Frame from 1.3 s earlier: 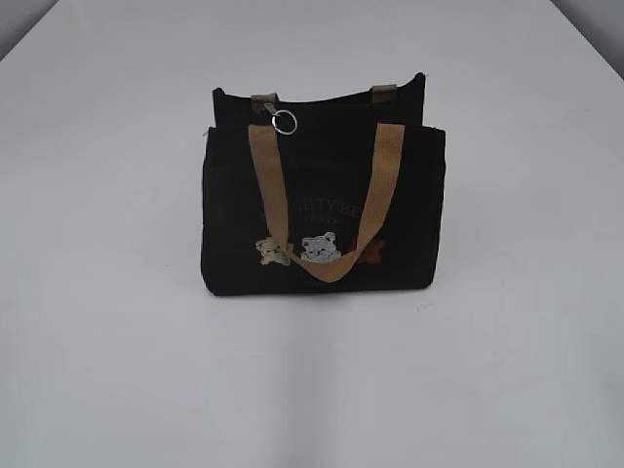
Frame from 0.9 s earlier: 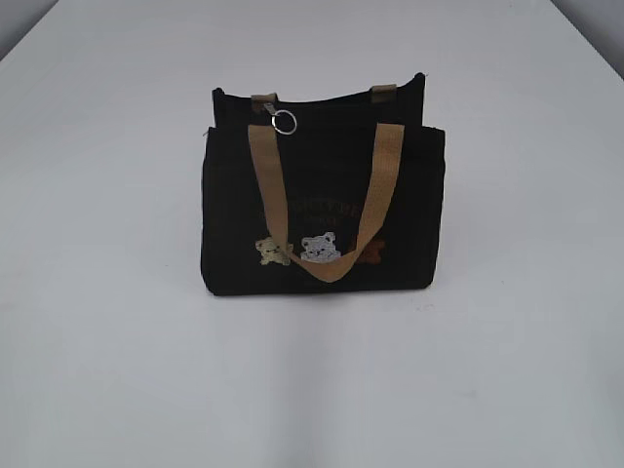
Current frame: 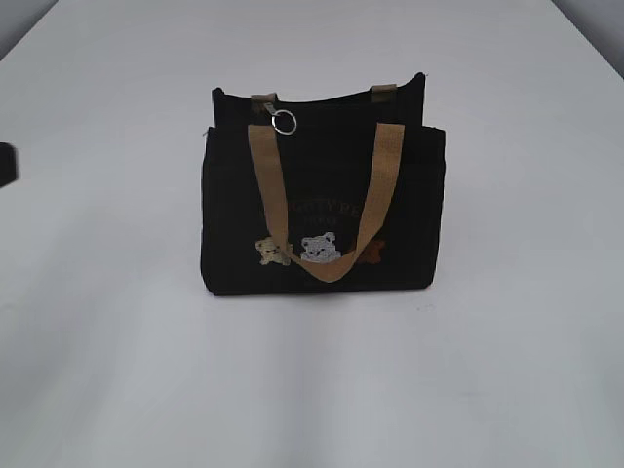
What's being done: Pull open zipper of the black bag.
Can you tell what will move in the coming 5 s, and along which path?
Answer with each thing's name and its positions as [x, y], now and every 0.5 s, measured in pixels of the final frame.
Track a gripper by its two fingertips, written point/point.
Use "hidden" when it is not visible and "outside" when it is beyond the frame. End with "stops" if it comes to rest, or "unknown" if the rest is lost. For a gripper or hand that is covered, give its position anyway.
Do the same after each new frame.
metal ring zipper pull: [282, 119] [282, 119] [283, 121] [284, 122] [288, 111] [289, 105] [287, 104] [286, 102] [284, 103] [286, 104] [358, 102]
robot's left gripper: outside [165, 180]/[182, 211] [224, 174]/[238, 201] [247, 190]/[249, 194] stops
robot's right gripper: outside outside outside [402, 125]/[425, 107] [259, 117]/[271, 108] [404, 50]/[404, 50] [307, 53]/[330, 43] [287, 80]/[307, 73] [293, 74]/[311, 71] [286, 102]/[300, 99] [337, 54]/[337, 54]

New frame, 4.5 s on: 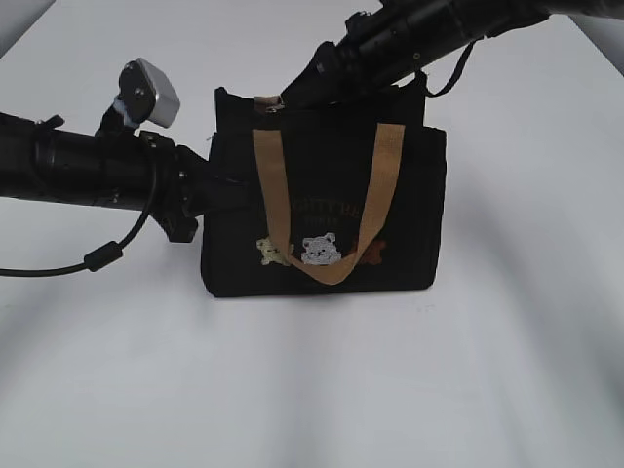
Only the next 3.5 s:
metal ring zipper pull: [283, 104] [355, 102] [427, 100] hidden hidden hidden hidden hidden
robot's left gripper: [247, 190]/[249, 194] [246, 189]/[248, 193] [238, 188]/[245, 195] [138, 219]/[160, 220] outside outside stops
robot's right gripper: [286, 101]/[301, 98] [332, 52]/[332, 52] [438, 40]/[445, 40] [490, 91]/[526, 85] outside outside stops

